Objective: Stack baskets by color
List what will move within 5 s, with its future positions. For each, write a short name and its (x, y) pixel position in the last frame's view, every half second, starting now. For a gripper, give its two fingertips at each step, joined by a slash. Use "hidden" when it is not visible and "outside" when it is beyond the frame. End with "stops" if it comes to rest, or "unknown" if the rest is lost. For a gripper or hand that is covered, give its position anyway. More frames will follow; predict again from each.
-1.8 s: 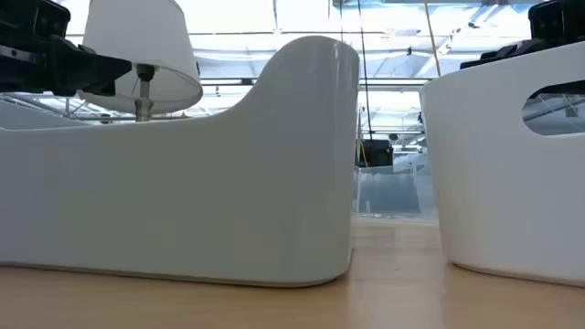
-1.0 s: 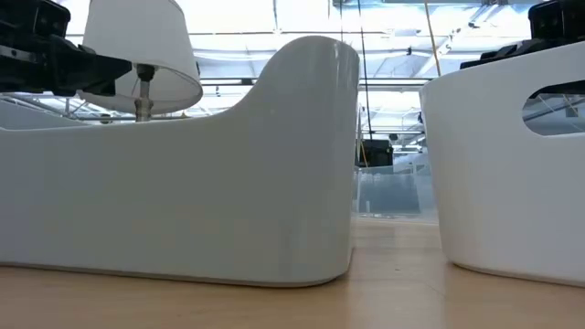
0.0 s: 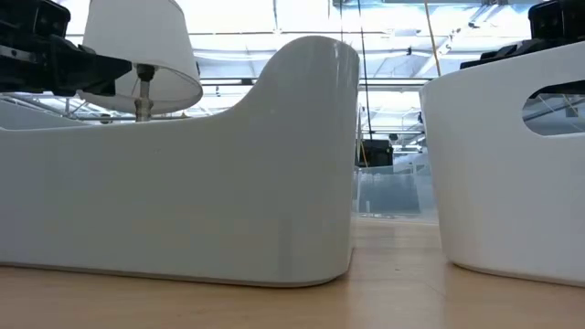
robot's left gripper: (127, 65)/(126, 65) (127, 65)/(126, 65) (127, 65)/(126, 64) (127, 65)/(126, 65) (127, 65)/(126, 65) (127, 65)/(126, 64) (127, 47)/(126, 46) (132, 69)/(130, 68) (134, 64)/(133, 63) outside outside
robot's right gripper: (467, 76)/(467, 76) (467, 76)/(467, 76) (467, 76)/(467, 76) (467, 76)/(467, 76) (467, 76)/(467, 76) (467, 70)/(467, 70) outside outside outside outside outside

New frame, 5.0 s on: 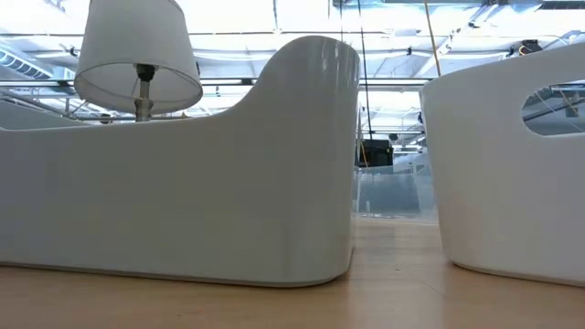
robot's right gripper: outside outside outside outside outside outside (363, 31)/(357, 42) (366, 46)/(351, 63) (410, 114)/(398, 120) (448, 122)/(432, 122) (477, 128)/(457, 127)

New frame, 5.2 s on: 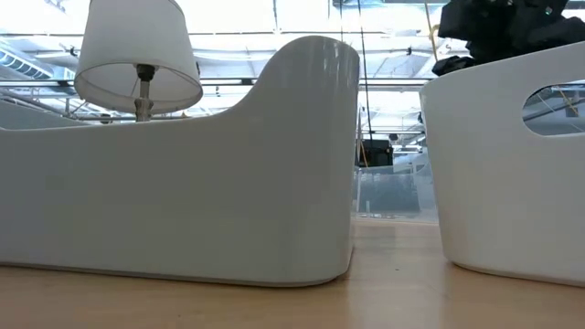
clear plastic basket: (408, 191) (408, 191) (409, 173) (410, 155) (411, 137) (427, 94) (442, 50) (449, 45) (450, 65) (453, 91) (458, 120)
robot's right gripper: (469, 123)/(450, 123) (460, 129)/(442, 129) (458, 159)/(447, 157) (458, 158)/(458, 158) (427, 98)/(427, 98) (436, 12)/(436, 12) outside (439, 17)/(439, 17) (443, 42)/(442, 42) (452, 64)/(452, 64) (457, 100)/(457, 100)

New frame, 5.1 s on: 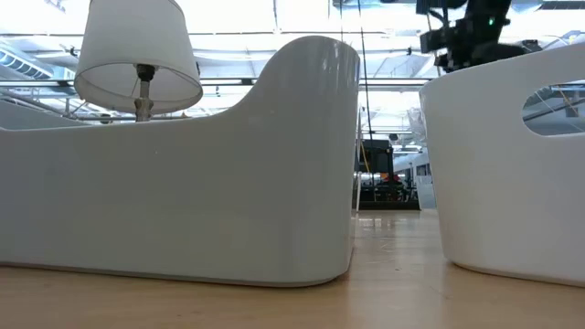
clear plastic basket: (459, 125) (462, 143) (463, 155) (464, 162) (464, 166) (464, 174) (464, 180) stops
robot's right gripper: (455, 107)/(455, 107) (450, 125)/(450, 125) (451, 136)/(451, 136) (453, 140)/(453, 140) (454, 141)/(454, 141) (455, 141)/(455, 141) (454, 141)/(451, 140) (453, 133)/(450, 131) (447, 117)/(446, 117) (438, 146)/(438, 146) (444, 162)/(444, 162)

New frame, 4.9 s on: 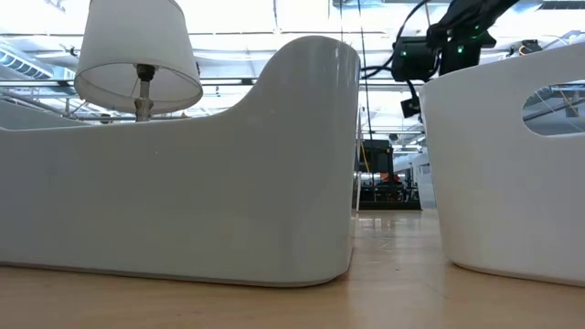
robot's left gripper: outside outside (167, 30)/(166, 28) (116, 13)/(114, 10) (125, 77)/(117, 73) outside outside outside outside outside outside
robot's right gripper: (443, 162)/(443, 162) (432, 152)/(432, 152) (429, 87)/(429, 87) (455, 69)/(455, 69) (463, 65)/(463, 65) stops

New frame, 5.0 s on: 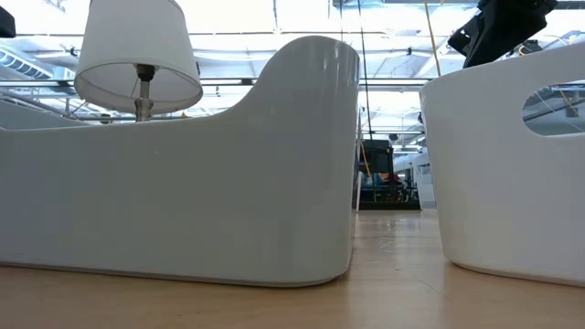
small white basket: hidden hidden (84, 58) (221, 18) (283, 36) (311, 52) (325, 67) (337, 72) (347, 75) (355, 73) (356, 66)
robot's left gripper: outside outside outside outside (227, 37)/(226, 37) (265, 64)/(264, 64) (270, 89)/(268, 90) (280, 82)/(279, 82) (288, 77)/(287, 78) (302, 51)/(287, 68) (233, 28)/(232, 31)
robot's right gripper: (466, 68)/(465, 68) (465, 68)/(465, 68) (465, 68)/(465, 68) (465, 68)/(465, 68) (454, 56)/(454, 56) (371, 25)/(371, 25) (343, 57)/(342, 49) (342, 74)/(341, 68) (349, 79)/(349, 78) (350, 74)/(350, 74) (350, 59)/(350, 59)

